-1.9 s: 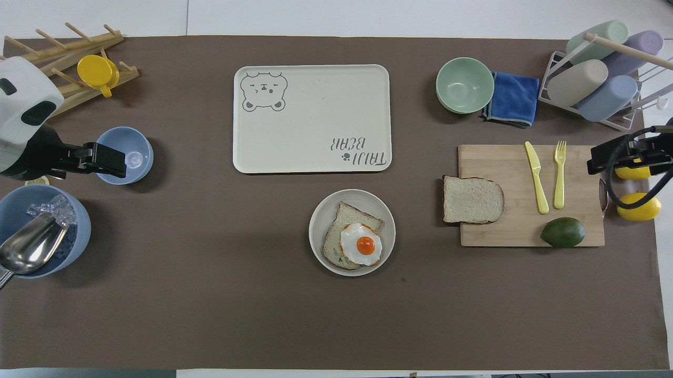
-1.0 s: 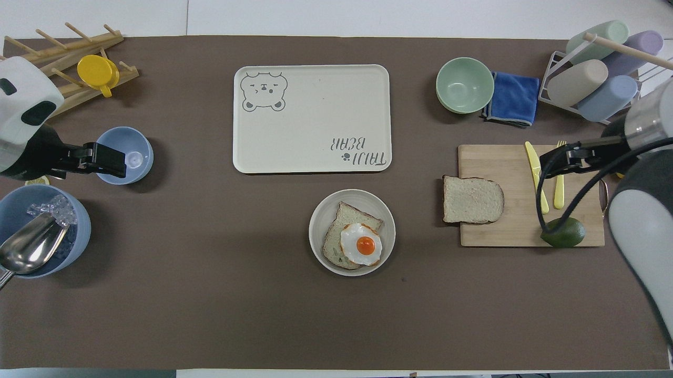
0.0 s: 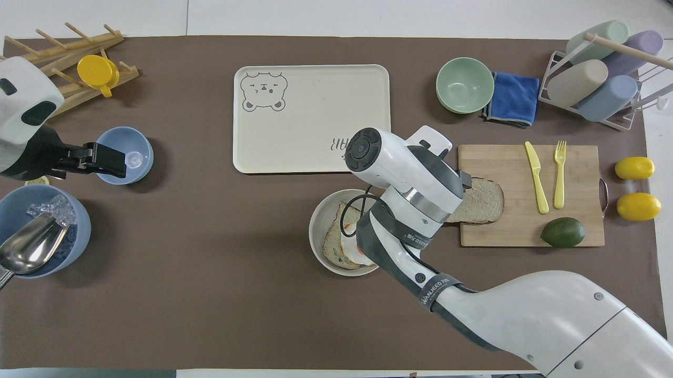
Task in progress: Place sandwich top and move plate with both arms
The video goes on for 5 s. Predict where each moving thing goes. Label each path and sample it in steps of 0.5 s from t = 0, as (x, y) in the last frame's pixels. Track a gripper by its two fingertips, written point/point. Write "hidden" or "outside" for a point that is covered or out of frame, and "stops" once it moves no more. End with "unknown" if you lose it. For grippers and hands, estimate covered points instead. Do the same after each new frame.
plain bread slice: (473, 200) (475, 200) (480, 200) (475, 200) (446, 207) (410, 215) (370, 228) (359, 233) (358, 235) hidden (350, 237)
robot's left gripper: (120, 170)/(62, 172) (120, 170)/(62, 172) (110, 168)/(52, 172) (109, 168)/(51, 172) (108, 167)/(51, 171) (108, 167)/(51, 170) (111, 165)/(55, 169) (111, 165)/(55, 169) (109, 164)/(54, 169) (114, 167)/(60, 172) (162, 172)/(115, 177)
robot's right gripper: (461, 186)/(423, 190) (466, 195)/(430, 201) (468, 203)/(448, 206) (462, 203)/(457, 204) (426, 211)/(423, 211) (379, 217)/(376, 218) (350, 232)/(347, 232) (346, 240)/(343, 241) (342, 239)/(329, 240) (352, 232)/(311, 230) (434, 180)/(383, 172)

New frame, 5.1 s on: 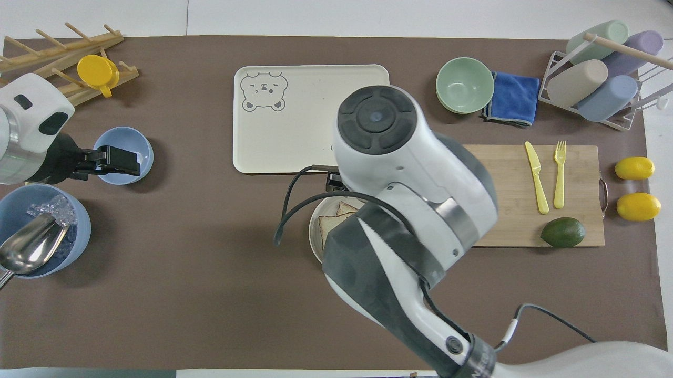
plain bread slice: (350, 237) (350, 237) (350, 237) (350, 237) (350, 237) (350, 237) (350, 237) (348, 236) (346, 236) (341, 209) (330, 166)
round white plate: (352, 232) (352, 232) (352, 232) (352, 232) (352, 232) (352, 232) (352, 232) (350, 232) (349, 232) (343, 206) (332, 163)
bread slice with egg: (351, 235) (351, 235) (351, 235) (351, 235) (351, 235) (351, 235) (351, 235) (349, 235) (348, 235) (341, 210) (330, 168)
fried egg: hidden (361, 244) (361, 244) (361, 244) (361, 244) (361, 244) (360, 244) (358, 244) (358, 244) (353, 218) (344, 175)
robot's left gripper: (175, 174)/(129, 179) (262, 208)/(220, 210) (293, 227)/(255, 228) (308, 230)/(275, 232) (313, 230)/(284, 232) (316, 232)/(293, 234) (314, 232)/(299, 233) (310, 232)/(304, 233) (310, 232)/(308, 232) (299, 207)/(298, 207) (285, 169)/(283, 170)
robot's right gripper: (448, 174)/(397, 167) (571, 151)/(517, 144) (620, 161)/(565, 152) (640, 163)/(586, 159) (638, 177)/(585, 175) (649, 175)/(595, 172) stops

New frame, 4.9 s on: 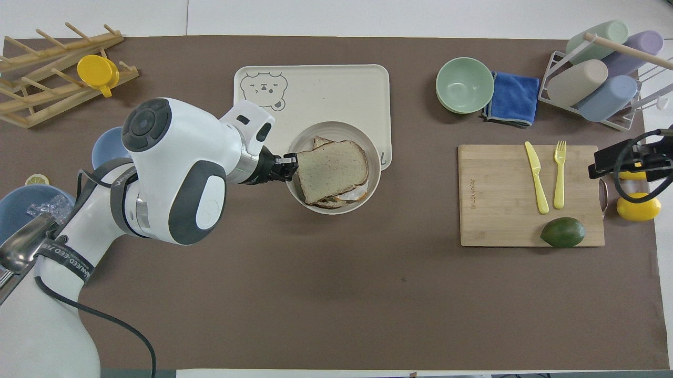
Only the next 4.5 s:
plain bread slice: (331, 170) (322, 138) (312, 112) (310, 116) stops
round white plate: (333, 167) (325, 135) (314, 110) stops
bread slice with egg: (331, 172) (322, 141) (312, 116) stops
fried egg: (345, 180) (336, 147) (326, 120) stops
robot's left gripper: (288, 174)/(286, 175) (279, 139)/(278, 140) (275, 122)/(273, 123) (274, 125)/(273, 126) (261, 111)/(233, 122) (199, 90)/(161, 105) (147, 107)/(99, 119) (114, 158)/(59, 166) (122, 165)/(68, 167) (107, 165)/(49, 167)

